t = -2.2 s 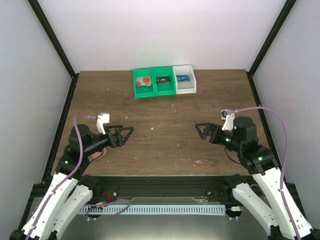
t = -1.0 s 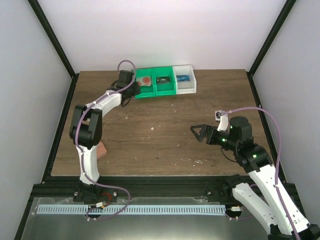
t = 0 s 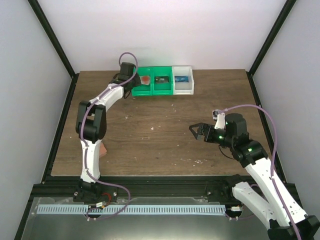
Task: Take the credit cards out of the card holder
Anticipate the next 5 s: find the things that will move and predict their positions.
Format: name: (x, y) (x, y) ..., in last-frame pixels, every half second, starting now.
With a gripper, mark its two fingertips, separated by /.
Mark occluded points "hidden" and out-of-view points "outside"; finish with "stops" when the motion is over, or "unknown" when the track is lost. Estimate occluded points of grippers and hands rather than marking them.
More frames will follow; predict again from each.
green and white three-bin tray: (163, 80) (163, 80) (163, 81) (166, 87) (171, 96) (173, 102) stops
pink card holder: (97, 149) (97, 149) (97, 149) (97, 149) (97, 149) (97, 149) (97, 149) (97, 149) (98, 149) (105, 151) (112, 154)
robot's left gripper: (129, 78)/(136, 76) (125, 80)/(131, 79) (130, 84)/(132, 83) (132, 89)/(134, 89) (139, 102)/(141, 102) (139, 115)/(145, 113) (115, 110)/(127, 103) (86, 131)/(97, 118) (79, 142)/(88, 127) (92, 143)/(102, 130) (104, 145)/(114, 133)
robot's right gripper: (194, 122)/(209, 126) (194, 123)/(209, 127) (195, 124)/(210, 128) (196, 125)/(211, 129) (197, 128)/(212, 132) (197, 130)/(211, 135) (198, 130)/(212, 135) (197, 132)/(211, 137) (197, 132)/(211, 137) (196, 132)/(210, 136) (194, 133)/(207, 137)

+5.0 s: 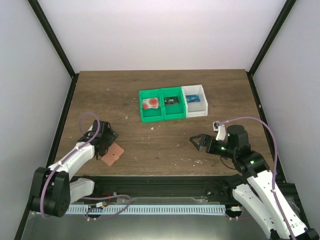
pink card holder: (112, 154) (122, 151) (132, 149) (137, 147) (138, 147) (138, 147) (138, 147) (138, 147) (138, 147) (142, 150) (146, 154)
robot's left gripper: (103, 146)/(113, 133) (97, 155)/(108, 143) (122, 157)/(130, 149) (140, 152)/(149, 145) (130, 145)/(135, 141) (125, 147)/(129, 143) (128, 147)/(131, 144) (128, 147)/(131, 144) (129, 147)/(132, 144) (131, 147)/(134, 145) (135, 150)/(138, 147)
robot's right gripper: (194, 133)/(207, 137) (193, 135)/(205, 139) (191, 134)/(202, 139) (189, 134)/(197, 138) (175, 134)/(180, 135) (142, 134)/(148, 132) (137, 137)/(142, 134) (138, 139)/(143, 136) (140, 138)/(142, 137) (144, 139)/(144, 139) (147, 143)/(147, 143)

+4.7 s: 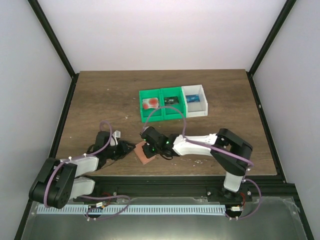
pink card holder: (145, 152) (146, 155) (154, 152) (157, 152) (157, 153) (161, 152) (165, 152) (163, 152) (162, 152) (164, 152) (165, 153)
robot's left gripper: (132, 148)/(135, 145) (136, 150)/(138, 149) (135, 150)/(140, 146) (135, 147)/(141, 143) (138, 149)/(142, 147) (141, 151)/(146, 149) (147, 152)/(149, 150) (157, 149)/(159, 148) (171, 152)/(172, 151) (169, 157)/(170, 156) (155, 148)/(160, 146)
robot's right gripper: (147, 143)/(147, 143) (147, 142)/(147, 142) (158, 139)/(158, 139) (160, 137)/(160, 137) (168, 135)/(168, 135) (185, 141)/(185, 141) (190, 146)/(190, 146) (181, 136)/(187, 137) (169, 134)/(171, 134) (171, 141)/(172, 142) (178, 148)/(178, 148)

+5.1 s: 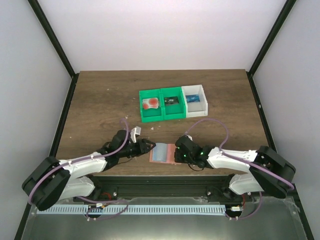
robot's left gripper: (151, 145)/(156, 143) (151, 153)/(154, 152) (150, 152)/(154, 150) (150, 153)/(155, 151) (155, 156)/(156, 155) (158, 151)/(159, 151) (156, 151)/(156, 151) (150, 152)/(150, 152) (146, 152)/(146, 152) stops
robot's right gripper: (179, 149)/(179, 149) (171, 144)/(174, 145) (168, 145)/(170, 145) (170, 147)/(170, 147) (169, 146)/(171, 146) (167, 148)/(171, 148) (161, 150)/(169, 150) (156, 151)/(165, 151) (157, 151)/(167, 151) (165, 146)/(172, 146) (150, 144)/(157, 144)

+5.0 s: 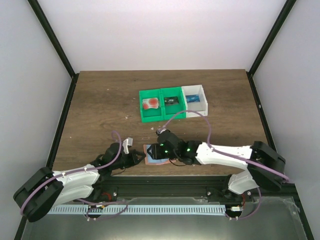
robot's right gripper: (149, 145)/(157, 145) (149, 148)/(158, 148) (150, 150)/(159, 149) (153, 150)/(161, 150) (156, 150)/(165, 149) (161, 144)/(168, 144) (149, 148)/(159, 147) (148, 151)/(158, 150) (153, 150)/(163, 148) (160, 147)/(170, 146) (155, 143)/(163, 142)

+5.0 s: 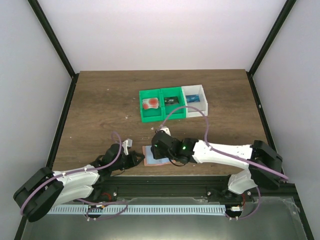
robot's right gripper: (153, 143)/(161, 142) (148, 149)/(157, 148) (147, 152)/(157, 150) (148, 151)/(157, 149) (149, 152)/(159, 151) (153, 151)/(162, 149) (162, 149)/(172, 148) (160, 147)/(169, 146) (150, 151)/(160, 149) (149, 152)/(160, 150) (149, 153)/(160, 151)

